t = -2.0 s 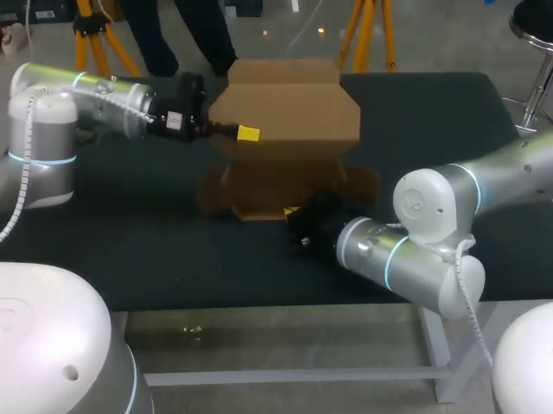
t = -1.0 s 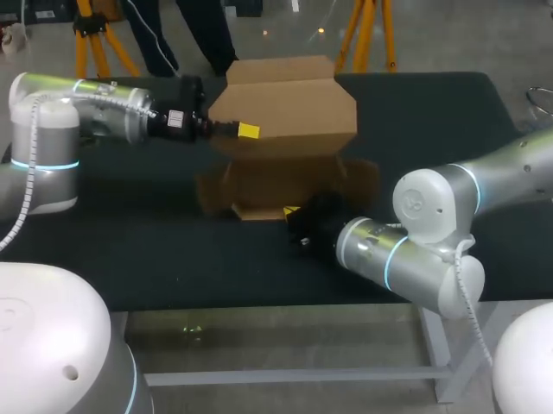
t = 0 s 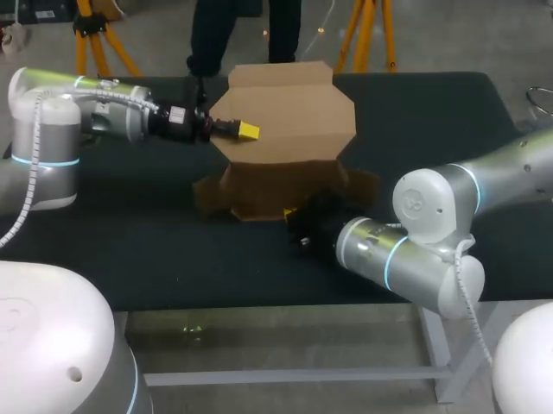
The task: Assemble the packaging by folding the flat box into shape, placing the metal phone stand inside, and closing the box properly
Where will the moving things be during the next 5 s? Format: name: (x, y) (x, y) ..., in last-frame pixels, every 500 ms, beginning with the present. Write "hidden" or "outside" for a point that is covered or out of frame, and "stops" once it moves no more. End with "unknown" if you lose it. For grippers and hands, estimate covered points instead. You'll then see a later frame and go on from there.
robot's left gripper: (251, 134) (252, 135) (251, 140) (252, 142) (254, 142) stops

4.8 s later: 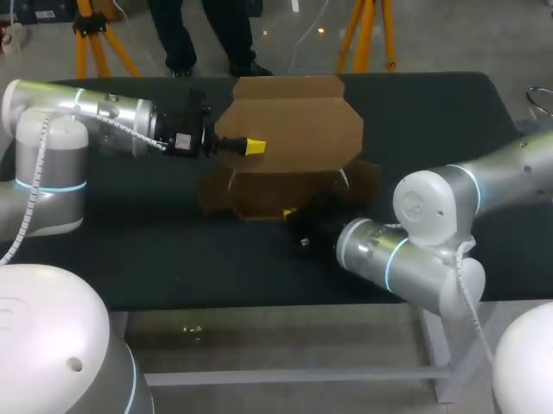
robot's right gripper: (290, 213) (291, 216) (309, 224) (341, 222) (372, 225) (401, 214) (400, 199) (386, 190) (371, 186) (366, 191) (359, 197)

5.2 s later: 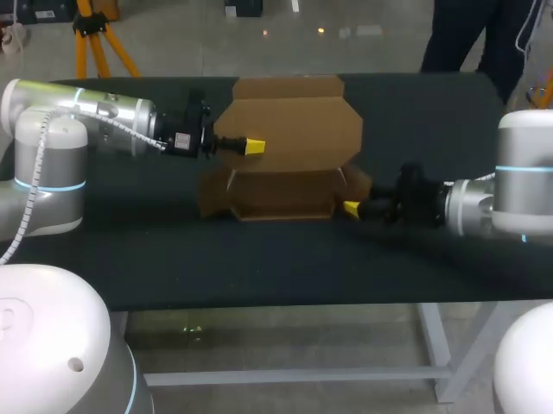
robot's right gripper: (355, 199) (343, 204) (345, 208) (355, 212) (371, 208) (362, 195) (350, 193) (348, 197) (348, 196) (345, 196) (340, 193)

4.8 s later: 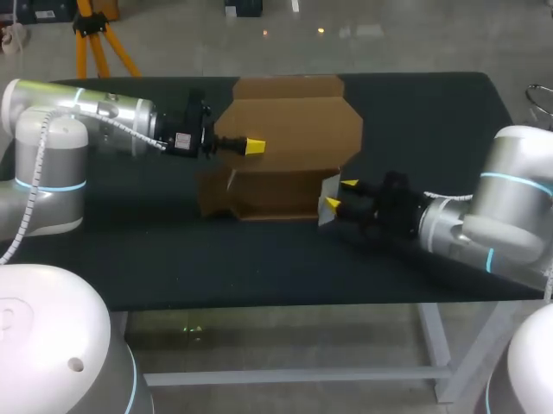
brown cardboard box: (283, 152) (283, 152) (282, 151) (282, 151) (282, 150) (280, 151) (280, 149) (283, 153) (288, 161) (293, 167) (300, 165)
robot's left gripper: (256, 146) (257, 146) (257, 146) (257, 146) (256, 146) (255, 145) (256, 145) (256, 148) (235, 152) (231, 149) (213, 150)
robot's right gripper: (341, 193) (341, 193) (338, 192) (334, 189) (334, 186) (333, 182) (332, 179) (334, 178) (339, 174) (347, 175) (350, 174)

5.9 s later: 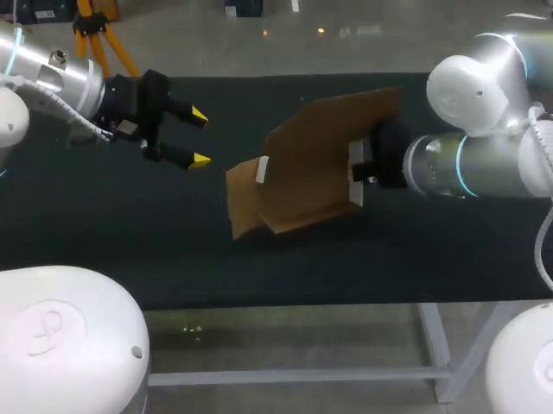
brown cardboard box: (311, 160) (314, 161) (316, 161) (326, 148) (336, 135) (351, 120) (364, 105) (356, 98) (341, 109) (324, 125) (307, 141)
robot's left gripper: (199, 139) (193, 137) (194, 135) (188, 135) (186, 137) (184, 134) (185, 135) (181, 134) (178, 135) (178, 139) (186, 143)
robot's right gripper: (359, 169) (360, 166) (361, 163) (368, 160) (365, 158) (365, 154) (361, 151) (366, 154) (371, 163) (366, 174) (362, 189)

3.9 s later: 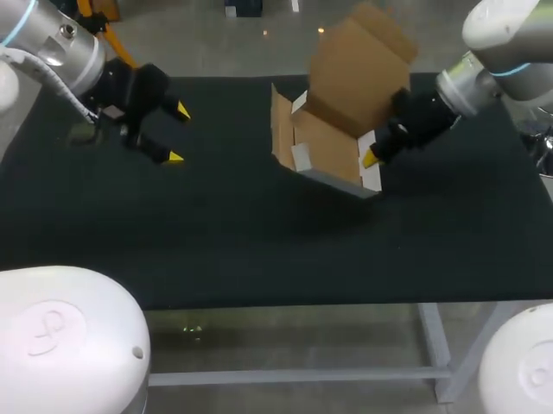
brown cardboard box: (344, 106) (327, 122) (310, 138) (302, 159) (301, 168) (298, 173) (295, 179) stops
robot's left gripper: (178, 136) (179, 137) (185, 142) (192, 149) stops
robot's right gripper: (371, 163) (367, 171) (362, 186) (364, 204) (363, 204) (360, 207) (357, 213) stops

